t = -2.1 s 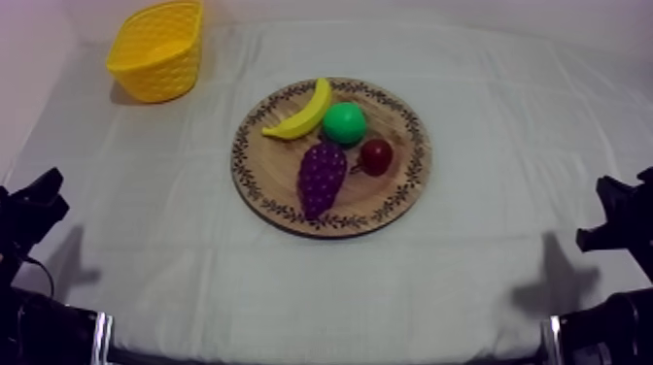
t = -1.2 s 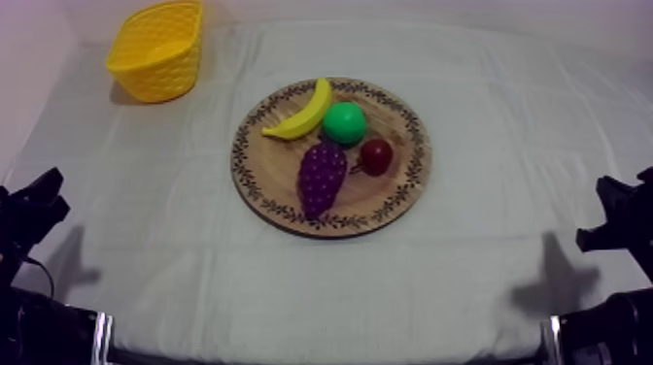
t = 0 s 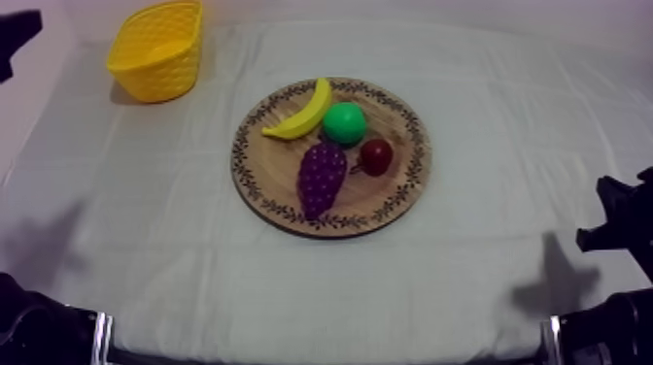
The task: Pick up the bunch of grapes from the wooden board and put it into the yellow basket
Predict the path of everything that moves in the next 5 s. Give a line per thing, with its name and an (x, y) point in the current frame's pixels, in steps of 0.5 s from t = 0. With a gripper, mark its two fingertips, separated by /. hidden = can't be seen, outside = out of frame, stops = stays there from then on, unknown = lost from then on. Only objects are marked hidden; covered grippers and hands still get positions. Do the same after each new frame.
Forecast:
robot's left gripper: (39, 35)/(39, 35) outside outside (291, 66)/(291, 66) (293, 87)/(293, 87) (291, 96)/(293, 97) (281, 113)/(311, 118) (268, 124)/(329, 132) (278, 153)/(332, 167) (295, 165)/(345, 181) (294, 166)/(342, 181)

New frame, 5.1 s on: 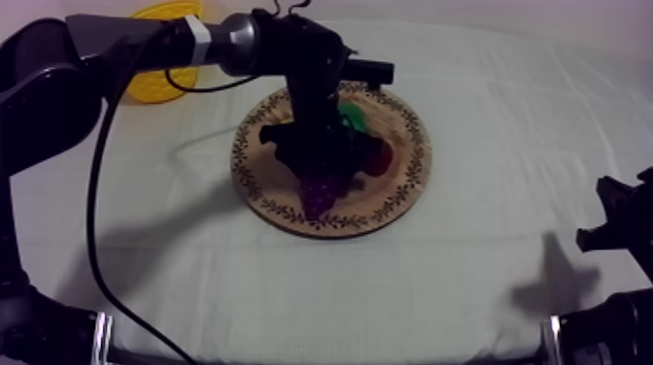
purple bunch of grapes: (322, 178) (325, 183) (294, 179) (217, 161) (141, 119) (130, 63) (135, 13) (123, 22) (166, 40) (169, 53) (167, 56)
robot's left gripper: (294, 167)/(341, 182) (299, 170)/(342, 184) (287, 170)/(333, 185) (197, 142)/(244, 151) (116, 127)/(159, 124) (113, 59)/(154, 49) (120, 22)/(155, 12) (112, 35)/(145, 25) (109, 39)/(150, 27) (109, 33)/(155, 22) (106, 38)/(129, 31)

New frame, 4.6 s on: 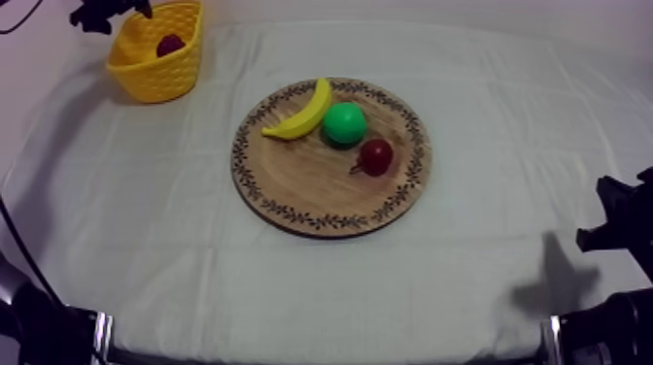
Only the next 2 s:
robot's left gripper: (108, 32)/(152, 20) (102, 43)/(121, 37) (91, 91)/(92, 91) (82, 186)/(82, 186) (74, 193)/(74, 193)

